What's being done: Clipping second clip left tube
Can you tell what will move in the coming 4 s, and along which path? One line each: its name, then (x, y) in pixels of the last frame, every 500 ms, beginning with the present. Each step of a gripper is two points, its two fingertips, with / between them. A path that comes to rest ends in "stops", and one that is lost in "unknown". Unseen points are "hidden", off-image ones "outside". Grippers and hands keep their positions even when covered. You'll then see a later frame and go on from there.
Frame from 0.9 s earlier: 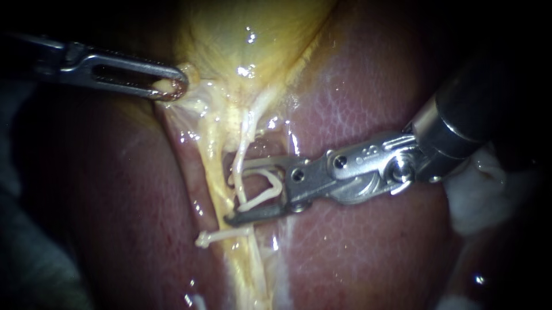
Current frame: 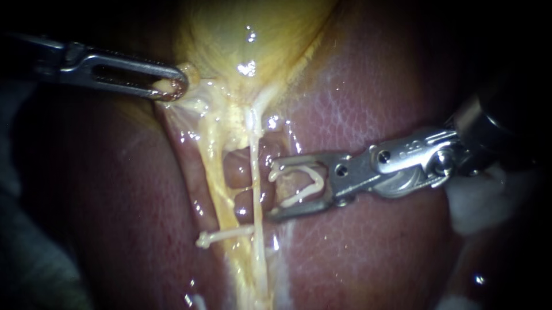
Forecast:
white surgical clip: (299, 184) (295, 200) (282, 204) (273, 204) (259, 209) (237, 215) (216, 221) stops
right gripper: (272, 164)/(267, 216) (264, 183)/(262, 231) (251, 190)/(249, 233) (245, 192)/(242, 228) (231, 197)/(230, 231) (208, 204)/(208, 238) (186, 210)/(187, 245) (181, 213)/(183, 245) (181, 214)/(183, 244)

